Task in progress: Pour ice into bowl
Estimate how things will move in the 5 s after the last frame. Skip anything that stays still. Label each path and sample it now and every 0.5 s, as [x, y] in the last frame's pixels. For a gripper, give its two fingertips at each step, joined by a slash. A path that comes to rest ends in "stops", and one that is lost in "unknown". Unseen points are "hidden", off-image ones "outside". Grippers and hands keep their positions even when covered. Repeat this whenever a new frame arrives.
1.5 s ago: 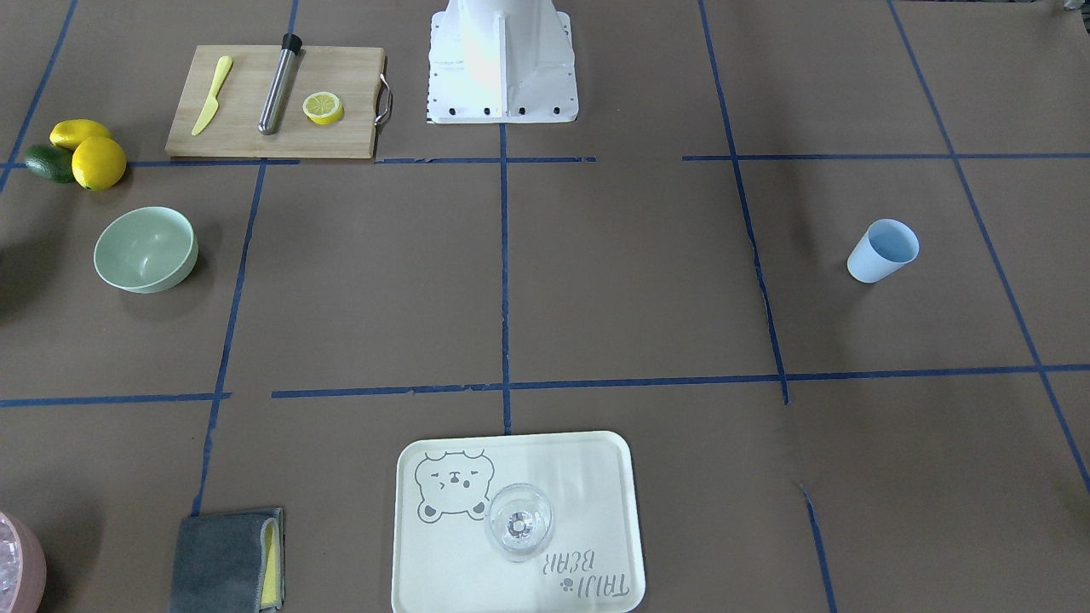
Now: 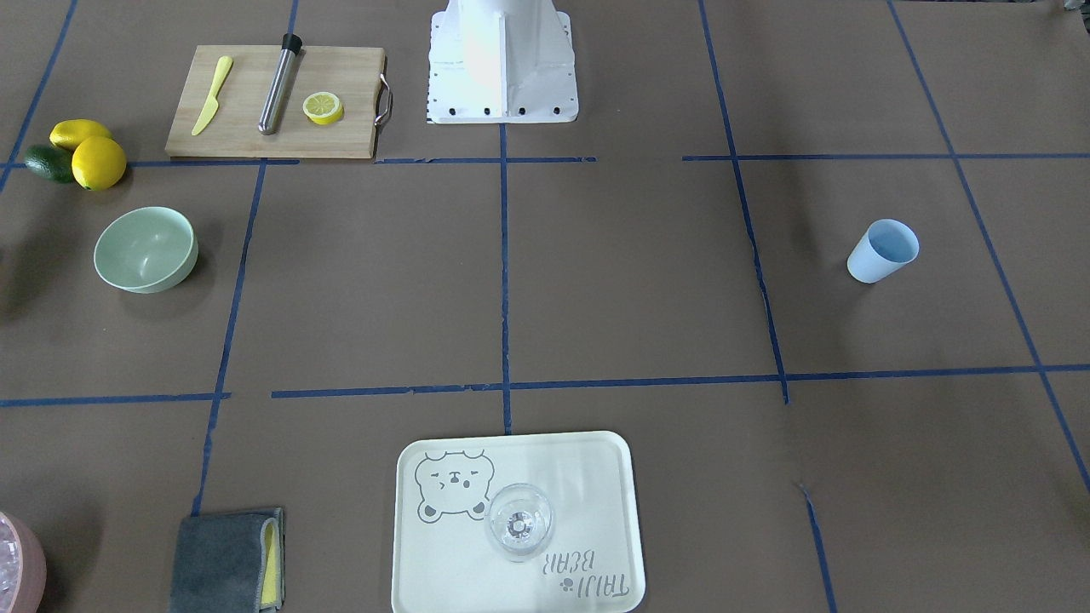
light green bowl: [145, 249] [145, 249] [145, 249] [145, 249] [145, 249] [152, 245] [163, 240] [223, 237] [354, 238] [484, 238] [516, 247]
robot's right gripper: outside outside [74, 255]/[2, 275] [123, 246]/[60, 262] [126, 240]/[76, 253] [120, 248]/[89, 256] [113, 254]/[109, 255] [172, 258]/[168, 259] [301, 257]/[298, 258] [444, 243]/[441, 243] [508, 263]/[505, 263]

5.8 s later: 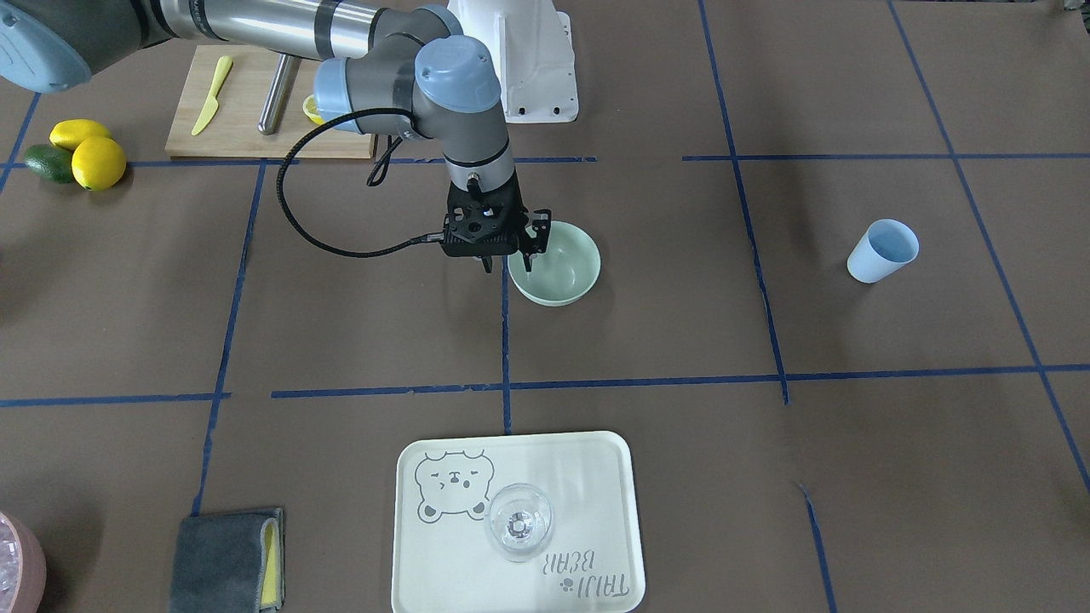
robot's left gripper: outside outside outside outside outside [1054, 256]/[985, 227] [977, 253]/[913, 233] [972, 236]/[908, 224] [943, 231]/[884, 224] [941, 233]/[883, 228] [927, 238]/[870, 232]
robot's right gripper: [527, 270]/[492, 271] [453, 285]/[384, 291] [207, 338]/[126, 359] outside outside outside outside outside stops

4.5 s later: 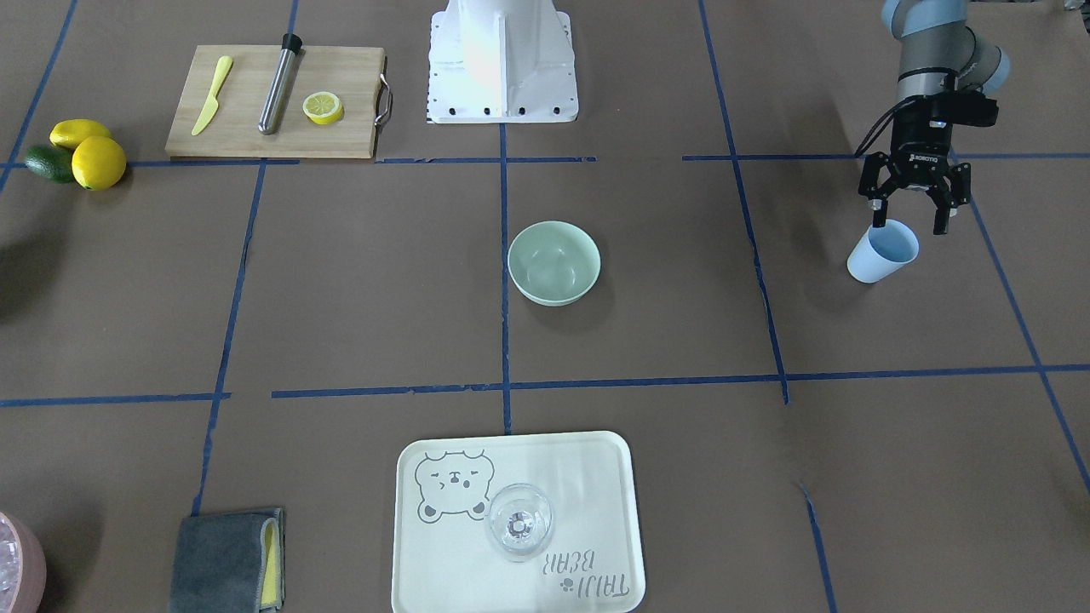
light blue cup: [882, 250] [882, 250] [882, 250] [882, 250] [882, 250] [882, 250] [875, 249] [861, 245] [844, 242] [754, 257] [701, 265]
robot's left gripper: [940, 234]/[882, 228] [926, 238]/[869, 233] [910, 251]/[853, 246] [906, 259]/[850, 255] [907, 263]/[851, 260] [903, 267]/[848, 264] [893, 271]/[854, 269] [886, 267]/[844, 263] [863, 268]/[817, 260] [788, 282]/[743, 272] [676, 299]/[638, 285]

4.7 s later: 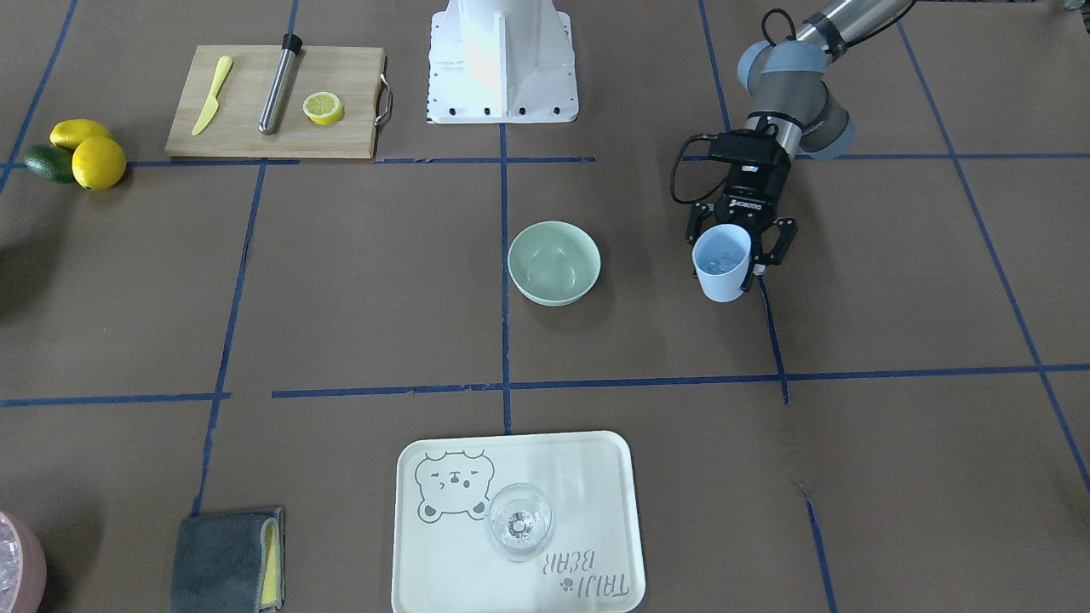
light blue cup: [722, 262] [689, 267] [656, 271] [630, 272] [620, 264] [611, 256] [609, 254] [613, 257] stops
ice cubes: [722, 267] hidden hidden hidden hidden hidden hidden [550, 271] stops
robot's left gripper: [748, 291]/[704, 281] [658, 300]/[624, 286] [652, 304]/[625, 296] [645, 298]/[627, 297] [616, 276]/[612, 282] [610, 267]/[617, 279] [618, 273]/[631, 285] [617, 274]/[635, 287] [614, 272]/[632, 285] [617, 263]/[629, 280] [633, 270]/[620, 282]

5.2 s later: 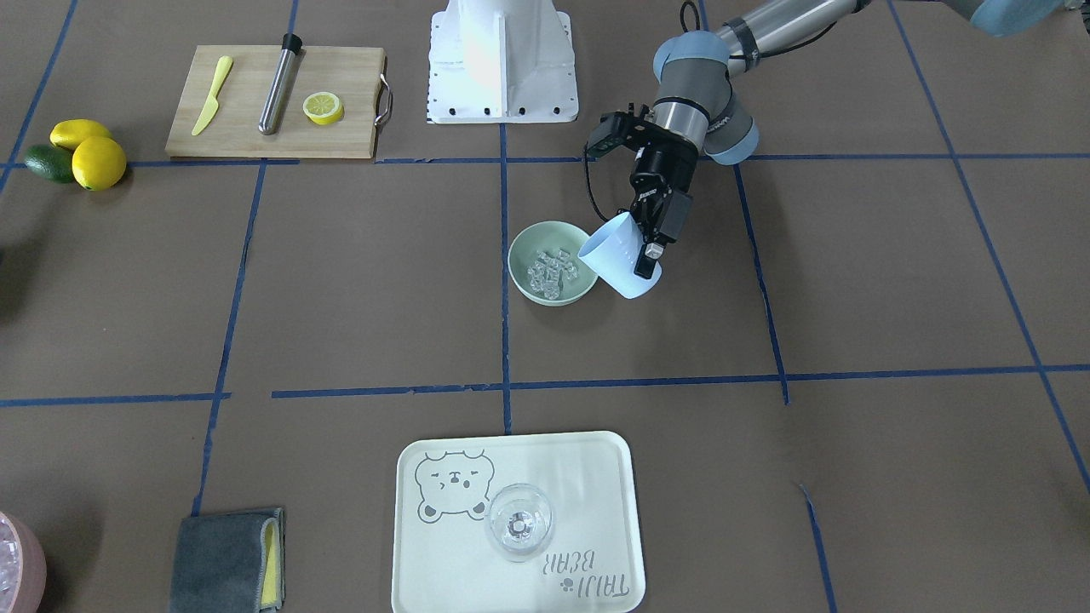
light blue cup: [620, 257] [694, 266] [768, 274] [840, 272] [911, 270] [953, 269] [934, 269] [916, 269] [902, 268] stops
robot's left gripper: [643, 282]/[618, 285] [715, 300]/[670, 288] [799, 306]/[750, 294] [884, 283]/[837, 271] [943, 286]/[901, 283] [965, 289]/[924, 290] [932, 289]/[892, 289] [918, 289]/[878, 288] [909, 287]/[869, 286] [921, 281]/[867, 279] [940, 275]/[883, 273]

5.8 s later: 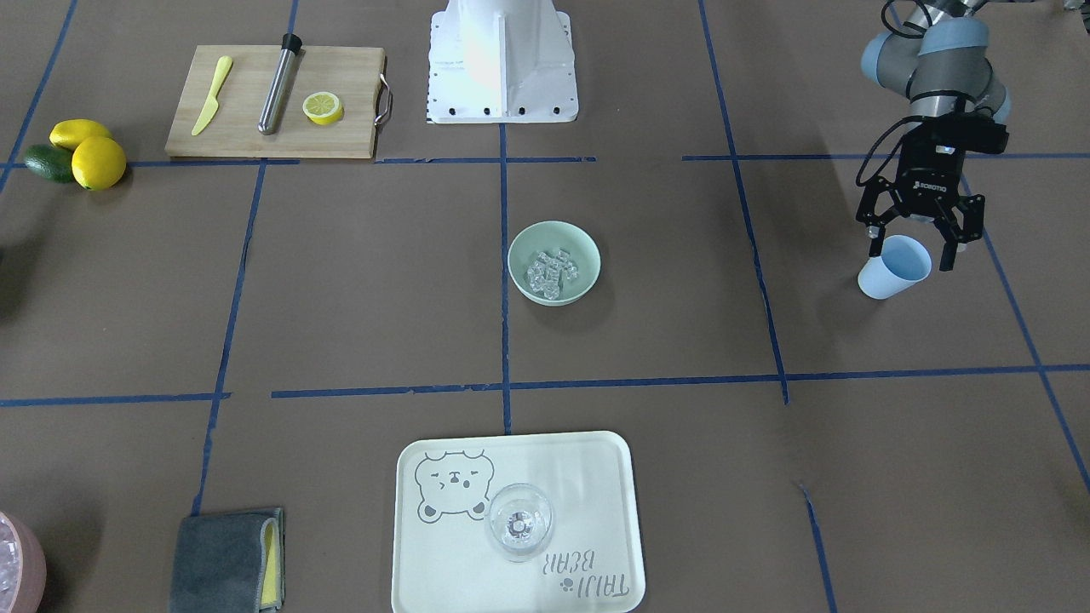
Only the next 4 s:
robot's left gripper: [942, 268]/[876, 256] [1067, 292]/[980, 276] outside outside outside outside stops
robot's right gripper: outside outside outside outside outside [108, 227]/[34, 250] [358, 229]/[293, 245] [489, 244]/[426, 250] [543, 270]/[482, 270]

